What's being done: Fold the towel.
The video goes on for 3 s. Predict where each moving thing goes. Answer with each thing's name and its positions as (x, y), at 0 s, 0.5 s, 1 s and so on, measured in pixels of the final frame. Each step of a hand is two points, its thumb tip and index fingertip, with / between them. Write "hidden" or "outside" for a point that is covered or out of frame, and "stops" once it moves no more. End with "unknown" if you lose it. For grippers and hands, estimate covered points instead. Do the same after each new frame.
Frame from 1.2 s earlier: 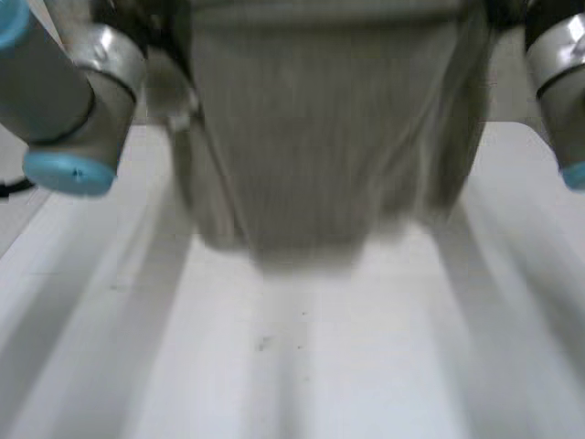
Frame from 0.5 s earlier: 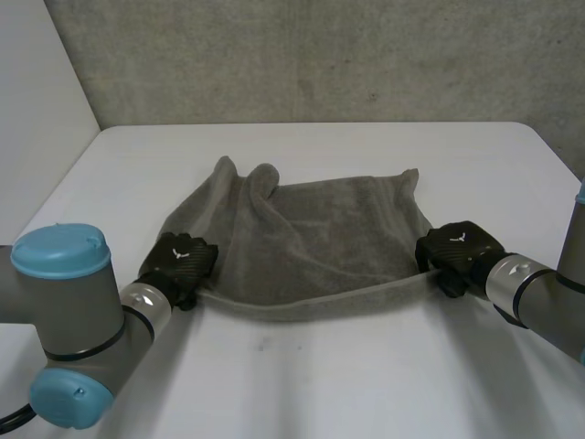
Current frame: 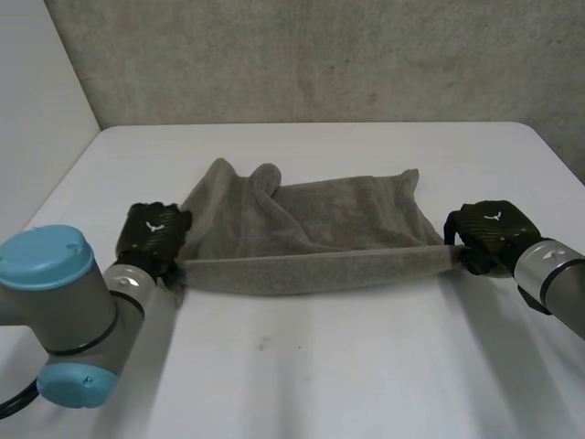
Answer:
gray towel: (306, 233) (300, 232) (306, 159) (313, 86) (312, 120) (306, 226) (309, 220)
left black-gloved robot hand: (179, 263)/(186, 240) (157, 273)/(165, 252) outside outside outside (164, 228)/(170, 211) (155, 230)/(161, 216)
right black-gloved robot hand: (461, 253)/(450, 243) (463, 252)/(452, 243) outside outside outside (451, 264)/(434, 257) (474, 264)/(452, 246)

